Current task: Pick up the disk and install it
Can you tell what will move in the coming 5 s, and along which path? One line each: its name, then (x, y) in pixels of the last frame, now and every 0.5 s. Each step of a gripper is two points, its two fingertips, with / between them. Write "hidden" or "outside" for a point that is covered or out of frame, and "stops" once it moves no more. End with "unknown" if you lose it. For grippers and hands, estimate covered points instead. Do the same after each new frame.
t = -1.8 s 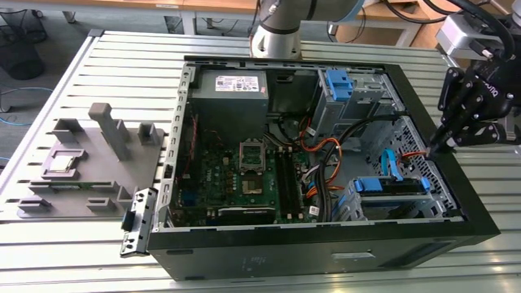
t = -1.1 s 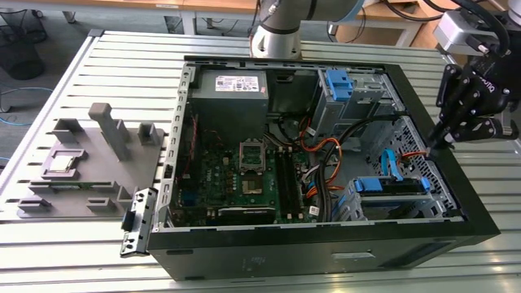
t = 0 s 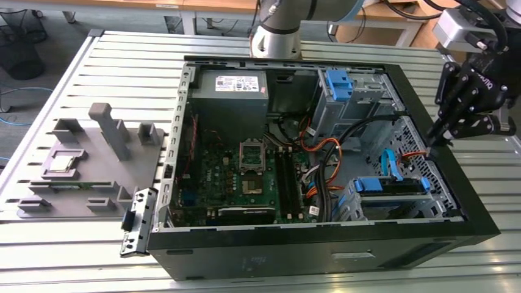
gripper: (432, 138)/(436, 146) (434, 139)/(438, 146) (436, 143)/(440, 150) (433, 146)/(437, 153) (432, 148)/(436, 155) (433, 151)/(437, 158) (432, 153)/(436, 160) (430, 154)/(435, 160) stops

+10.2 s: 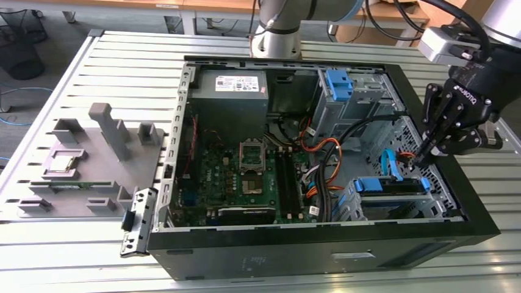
black power connector with colored wires: (415, 160) (412, 161) (411, 161) (411, 161) (410, 162) (410, 163) (409, 164) (409, 164) (409, 167) stops
gripper: (422, 160)/(424, 163) (418, 160)/(420, 163) (417, 160)/(419, 164) (418, 161)/(420, 165) (417, 162)/(419, 165) (414, 163)/(416, 166) (412, 164)/(414, 167) (412, 164)/(414, 168) (413, 166)/(415, 169) (413, 167)/(415, 171) (413, 170)/(415, 174)

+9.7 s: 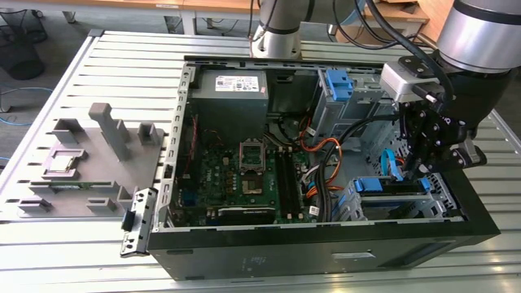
gripper: (409, 172)/(414, 178) (409, 171)/(414, 179) (408, 172)/(414, 179) (408, 172)/(413, 179) (406, 170)/(411, 178) (405, 168)/(410, 176) (403, 164)/(407, 172) (402, 162)/(406, 170) stops

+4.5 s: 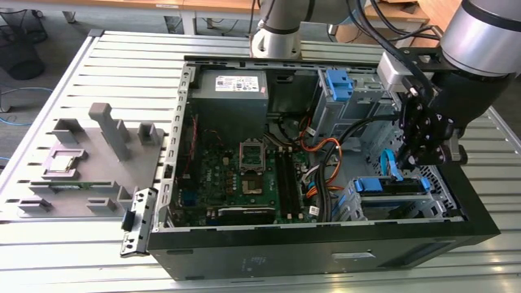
gripper: (401, 161)/(404, 169) (401, 161)/(404, 169) (402, 162)/(403, 167) (402, 163)/(403, 167) (402, 163)/(403, 167) (403, 163)/(405, 166) (404, 164)/(405, 168) (406, 168)/(407, 172) (406, 169)/(408, 173) stops

